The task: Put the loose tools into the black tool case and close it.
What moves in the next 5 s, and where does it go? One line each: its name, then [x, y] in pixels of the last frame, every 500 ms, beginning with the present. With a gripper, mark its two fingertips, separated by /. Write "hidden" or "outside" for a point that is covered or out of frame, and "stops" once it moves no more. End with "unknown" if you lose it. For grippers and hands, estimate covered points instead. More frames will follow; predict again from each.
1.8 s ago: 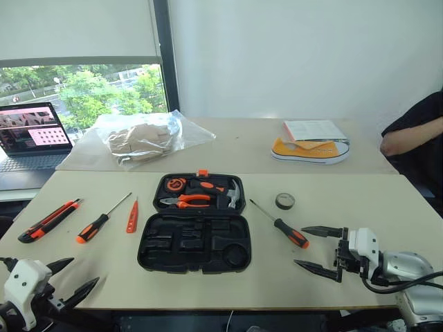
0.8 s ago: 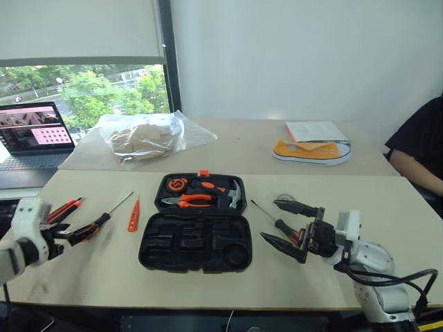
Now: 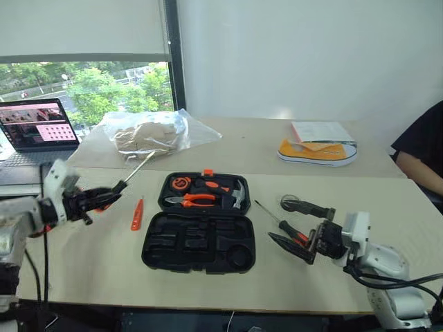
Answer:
black and orange screwdriver: [121, 186] [190, 222] [185, 220] [189, 219] [191, 219] [191, 221] [190, 222] [190, 223] [191, 222] [192, 222] [183, 222]
black and orange screwdriver: [287, 228] [282, 226] [285, 226] [288, 227] [289, 228] [288, 228] [287, 228] [289, 228] [293, 228] [305, 228] [218, 216]
orange and black utility knife: [57, 216] [48, 221] [53, 219] [57, 216] [59, 215] [60, 216] [58, 218] [57, 219] [59, 218] [58, 218] [49, 222]
left gripper: [116, 190]/[122, 195] [177, 219]/[176, 227] [174, 217]/[173, 225] [187, 217]/[185, 222] [192, 217]/[190, 221] [193, 218]/[192, 222] [167, 211]/[171, 226] [151, 209]/[158, 234] [152, 216]/[159, 245] [151, 221]/[159, 252] [135, 234]/[145, 264]
right gripper: [281, 201]/[267, 233] [293, 206]/[278, 237] [293, 212]/[277, 243] [290, 211]/[275, 242] [288, 212]/[273, 242] [288, 212]/[273, 242] [314, 227]/[297, 255] [322, 236]/[308, 257] [308, 231]/[301, 245] [308, 230]/[304, 237] [223, 212]/[223, 224]

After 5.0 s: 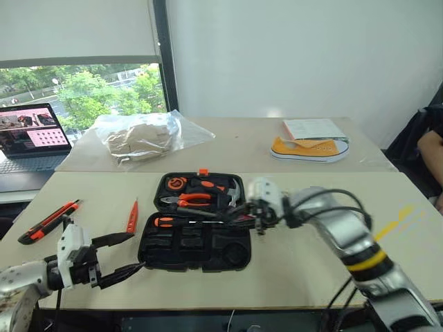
black and orange screwdriver: [218, 216] [209, 230] [211, 230] [212, 229] [212, 231] [210, 232] [207, 233] [211, 231] [212, 230] stops
orange voltage tester pen: [133, 216] [136, 216] [137, 215] [136, 216] [134, 216] [132, 218] [128, 219] [133, 217] [135, 216] [134, 213] [136, 205]
orange and black utility knife: [49, 222] [53, 219] [55, 219] [53, 219] [51, 220] [47, 222] [42, 225] [50, 221] [52, 219] [55, 218] [57, 216]
left gripper: [135, 234]/[145, 264] [132, 236]/[145, 264] [132, 235]/[145, 264] [132, 235]/[145, 263] [132, 233]/[146, 262] [131, 234]/[145, 261] [129, 236]/[144, 262] [64, 259]/[90, 267] [77, 239]/[105, 238] [118, 215]/[134, 216] [133, 209]/[139, 212]
right gripper: [223, 212]/[223, 224] [217, 222]/[215, 235] [220, 222]/[218, 234] [222, 221]/[220, 240] [216, 221]/[215, 236] [209, 224]/[207, 232] [203, 228]/[201, 232] [241, 213]/[235, 233] [258, 195]/[250, 225] [250, 188]/[241, 221] [250, 191]/[241, 224]

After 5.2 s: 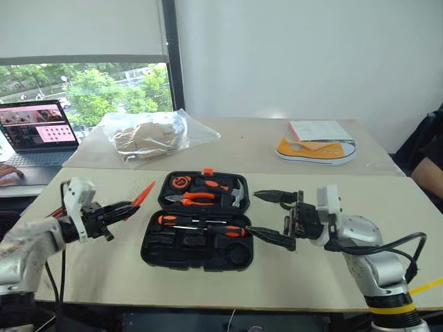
orange voltage tester pen: [138, 200] [181, 229] [180, 234] [175, 235] [177, 235] [178, 235] [179, 236] [179, 236] [177, 236] [174, 237] [179, 234]
left gripper: [134, 203]/[140, 206] [170, 223]/[170, 234] [168, 228]/[170, 239] [165, 228]/[166, 241] [176, 216]/[172, 242] [178, 220]/[174, 239] [180, 225]/[177, 236] [182, 230]/[179, 235] [178, 226]/[176, 231] [163, 223]/[161, 228] [66, 234]/[87, 235]

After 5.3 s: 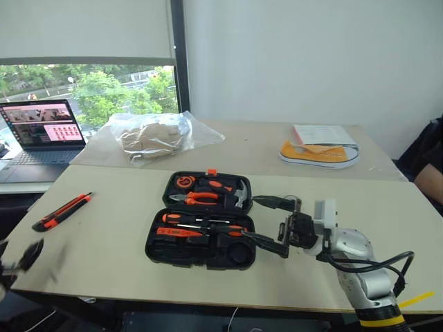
orange and black utility knife: [62, 212] [51, 218] [54, 221] [121, 232] [177, 249] [184, 248] [189, 250] [191, 253] stops
left gripper: [8, 241]/[44, 239] [49, 210]/[66, 209] [55, 220]/[66, 220] [119, 228]/[123, 240] [175, 241]/[175, 263] [183, 240]/[182, 262] [193, 234]/[190, 264] [196, 238]/[192, 256] [189, 238]/[187, 246] [180, 229]/[180, 242] [172, 220]/[173, 238]
right gripper: [251, 198]/[241, 232] [257, 193]/[245, 223] [260, 192]/[246, 222] [267, 203]/[256, 235] [273, 219]/[266, 254] [273, 222]/[265, 258] [272, 222]/[265, 259] [272, 221]/[264, 256] [282, 223]/[273, 257] [300, 228]/[288, 260] [318, 234]/[304, 263]

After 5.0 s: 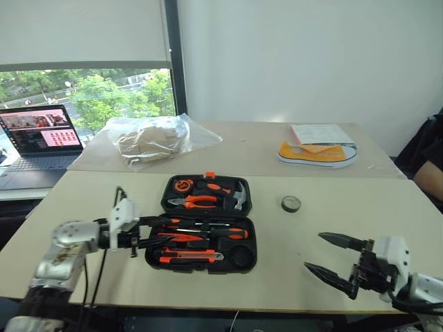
black tool case: [203, 225] [200, 225] [200, 225] [200, 224] [200, 224] [201, 224] [199, 225] [200, 226] [201, 232] stops
black and orange screwdriver: [191, 223] [189, 224] [188, 223] [188, 223] [188, 223] [189, 222] [187, 223] [187, 225] [187, 230] stops
orange voltage tester pen: [181, 237] [179, 238] [178, 237] [178, 237] [178, 237] [179, 237] [177, 238] [177, 239] [178, 245] stops
orange and black utility knife: [191, 256] [189, 257] [189, 257] [188, 257] [189, 257] [189, 256] [187, 257] [188, 259] [189, 265] stops
roll of black tape: [291, 204] [289, 203] [289, 204] [259, 220] [239, 244] [239, 255] [238, 257] [239, 257] [242, 263] stops
left gripper: [172, 220]/[173, 238] [158, 212]/[166, 238] [164, 213]/[171, 241] [166, 230]/[170, 261] [163, 242]/[164, 276] [148, 227]/[155, 256] [144, 206]/[153, 218] [156, 211]/[158, 215] [141, 214]/[149, 219] [147, 210]/[153, 215] [160, 205]/[161, 209]
right gripper: [318, 234]/[304, 263] [305, 207]/[293, 229] [290, 200]/[284, 212] [258, 221]/[254, 230] [238, 247]/[234, 257] [239, 239]/[239, 255] [252, 216]/[252, 228] [248, 213]/[247, 218] [256, 216]/[253, 224] [252, 212]/[250, 220] [244, 207]/[244, 211]

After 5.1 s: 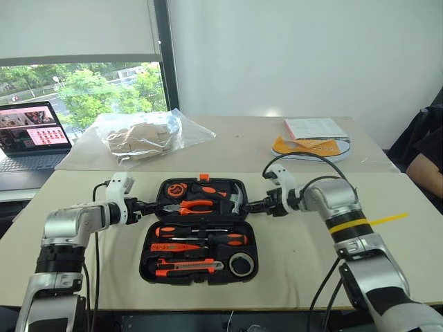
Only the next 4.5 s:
black tool case: [200, 234] [201, 233] [202, 232] [205, 242] [210, 249] [205, 246] [201, 243] [197, 241] stops
roll of black tape: [242, 265] [242, 261] [244, 257] [246, 251] hidden hidden hidden hidden hidden hidden
left gripper: [163, 204]/[163, 208] [158, 207]/[159, 210] [151, 210]/[155, 213] [141, 223]/[145, 236] [134, 211]/[144, 229] [143, 210]/[150, 221] [151, 208]/[155, 214] [181, 214]/[181, 217] [196, 223]/[196, 226] [194, 221]/[194, 225]
right gripper: [242, 205]/[242, 210] [247, 204]/[246, 209] [252, 205]/[250, 210] [260, 217]/[261, 231] [273, 240]/[273, 257] [265, 243]/[265, 255] [257, 246]/[257, 252] [250, 268]/[250, 270] [231, 263]/[231, 266] [224, 258]/[224, 262]

